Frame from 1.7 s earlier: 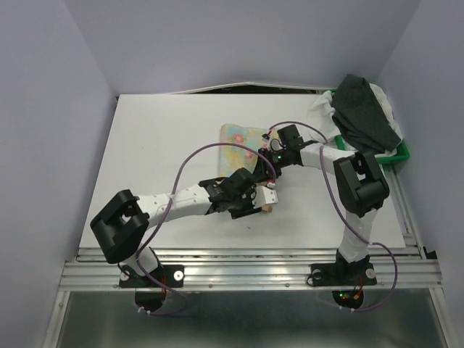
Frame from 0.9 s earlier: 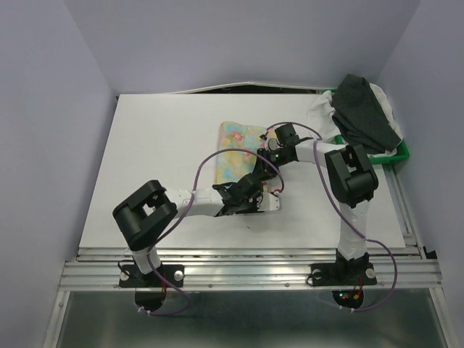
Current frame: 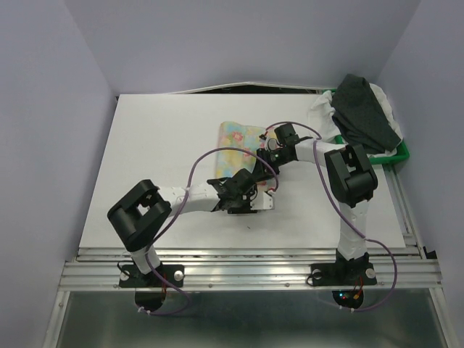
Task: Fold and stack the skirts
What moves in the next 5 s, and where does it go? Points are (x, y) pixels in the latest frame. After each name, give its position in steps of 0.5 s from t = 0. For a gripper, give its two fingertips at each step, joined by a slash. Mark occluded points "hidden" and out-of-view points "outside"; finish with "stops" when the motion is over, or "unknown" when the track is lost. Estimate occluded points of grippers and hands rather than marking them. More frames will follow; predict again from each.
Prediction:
pastel floral skirt: (244, 164) (243, 171) (241, 178) (244, 185) (246, 189) (246, 191) (247, 189) stops
robot's left gripper: (239, 196)/(239, 207) (240, 196)/(240, 196) (234, 216)/(234, 216) (240, 221)/(240, 221) (241, 225)/(241, 225) (241, 227)/(241, 227) (242, 218)/(242, 218) (245, 193)/(245, 193) (244, 201)/(244, 201) (245, 206)/(245, 206) (247, 189)/(247, 189)
robot's right gripper: (251, 181)/(255, 181) (252, 181)/(255, 182) (249, 169)/(255, 169) (250, 172)/(255, 172) (240, 162)/(246, 162) (236, 142)/(244, 140) (240, 157)/(245, 155) (234, 179)/(237, 178) (232, 167)/(236, 165) (235, 162)/(239, 158) (237, 164)/(239, 162)

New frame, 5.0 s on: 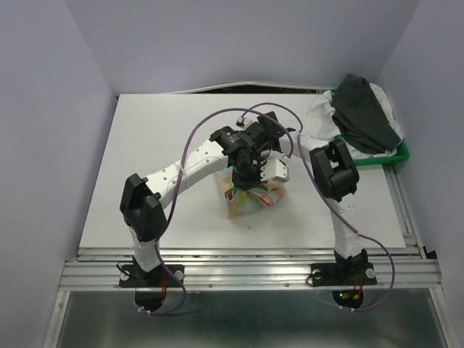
pastel floral skirt: (249, 188) (251, 187) (253, 186) (253, 186) (253, 186) (253, 186) (253, 186) (252, 185) (251, 186) (257, 185) (281, 185)
robot's left gripper: (247, 189)/(247, 189) (243, 170)/(243, 170) (243, 172)/(243, 172) (242, 152)/(243, 163) (227, 155)/(233, 165) (230, 168)/(236, 176) (234, 178)/(240, 183) (228, 179)/(237, 185) (210, 133)/(228, 146) (178, 121)/(201, 129) (172, 124)/(195, 132)
robot's right gripper: (237, 164)/(239, 162) (236, 169)/(238, 167) (237, 169)/(239, 167) (238, 168)/(240, 167) (238, 165)/(241, 163) (250, 137)/(256, 135) (257, 161)/(261, 158) (267, 188)/(273, 185) (250, 169)/(263, 160) (246, 182)/(260, 173) (282, 183)/(296, 176)

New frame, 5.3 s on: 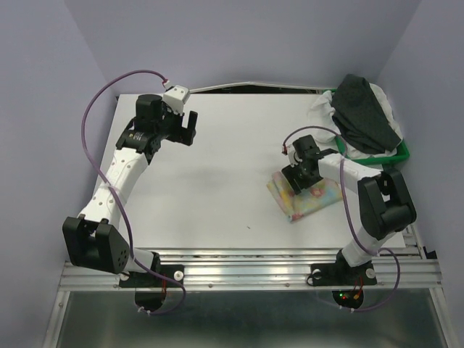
pastel floral skirt: (304, 191) (335, 206) (359, 205) (371, 195) (372, 191) (373, 193) (370, 194) (363, 195) stops
robot's right gripper: (299, 192)/(312, 184) (331, 213)/(347, 208) (356, 209)/(374, 205) (363, 196)/(382, 192) (352, 145)/(372, 142) (352, 191)/(371, 186) (346, 197)/(362, 194) (334, 196)/(350, 196) (355, 115)/(381, 112) (345, 132)/(363, 129) (364, 118)/(364, 117)

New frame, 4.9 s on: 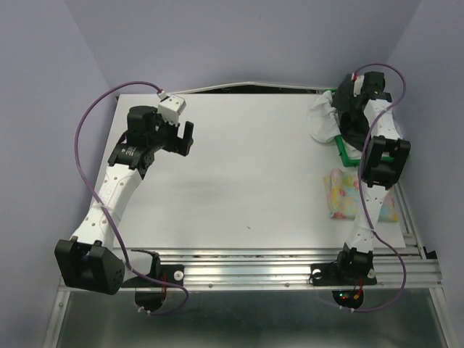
dark grey dotted skirt: (360, 115) (361, 112) (360, 89) (298, 118) (236, 147) (239, 148) (238, 146) (236, 145) (245, 140) (239, 140) (239, 146)
robot's left gripper: (170, 131)/(192, 141) (170, 131)/(192, 141) (166, 129)/(189, 137) (156, 123)/(178, 130) (167, 139)/(185, 151) (208, 157)/(219, 173) (228, 164)/(238, 179) (232, 152)/(232, 152) (204, 130)/(204, 130) (194, 130)/(194, 130) (179, 131)/(183, 133)
robot's right gripper: (359, 120)/(367, 118) (369, 103)/(369, 103) (387, 16)/(387, 16) (277, 52)/(277, 52) (254, 136)/(268, 134) (276, 160)/(290, 150) (276, 165)/(287, 157) (281, 143)/(281, 143) (291, 100)/(291, 100) (300, 79)/(300, 79) (254, 103)/(270, 94)

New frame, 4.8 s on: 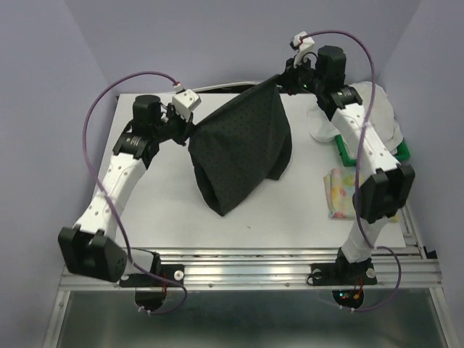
dark grey dotted skirt: (240, 144) (237, 150) (233, 157) (233, 157) (233, 156) (238, 154) (243, 153) stops
robot's left gripper: (195, 128)/(195, 128) (151, 122)/(164, 125) (207, 173)/(215, 183) (211, 181)/(222, 192) (203, 175)/(212, 190) (200, 171)/(201, 187) (186, 178)/(186, 178) (189, 174)/(196, 190) (171, 164)/(182, 174) (179, 177)/(191, 179) (172, 180)/(183, 179)
robot's right gripper: (279, 77)/(279, 77) (259, 120)/(277, 109) (276, 170)/(288, 165) (274, 179)/(281, 178) (278, 165)/(278, 165) (285, 148)/(285, 148) (314, 116)/(314, 116) (295, 113)/(312, 104) (276, 171)/(287, 172) (267, 186)/(279, 193) (266, 197)/(266, 197)

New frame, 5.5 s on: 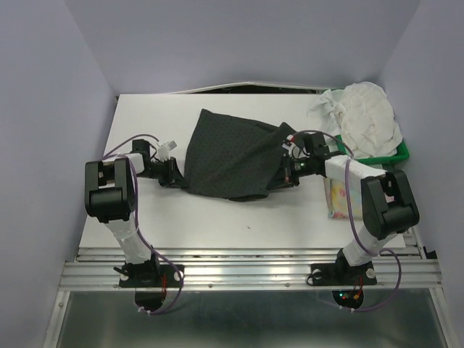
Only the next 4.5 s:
dark grey dotted skirt: (238, 156) (237, 145) (237, 134) (230, 92) (226, 113) (230, 148) (233, 152) (235, 153) (223, 157) (216, 158)
robot's left gripper: (188, 186)/(188, 186) (169, 92)/(169, 92) (167, 97)/(167, 97) (170, 68)/(170, 68) (176, 143)/(176, 143) (159, 171)/(168, 170) (166, 165)/(175, 166) (179, 182)/(186, 181) (163, 151)/(163, 151) (164, 123)/(174, 127)
robot's right gripper: (267, 187)/(267, 187) (288, 85)/(288, 85) (293, 77)/(293, 77) (282, 56)/(282, 56) (274, 129)/(274, 129) (270, 180)/(278, 183) (264, 166)/(273, 161) (270, 182)/(276, 177) (243, 210)/(246, 207) (268, 149)/(274, 147)

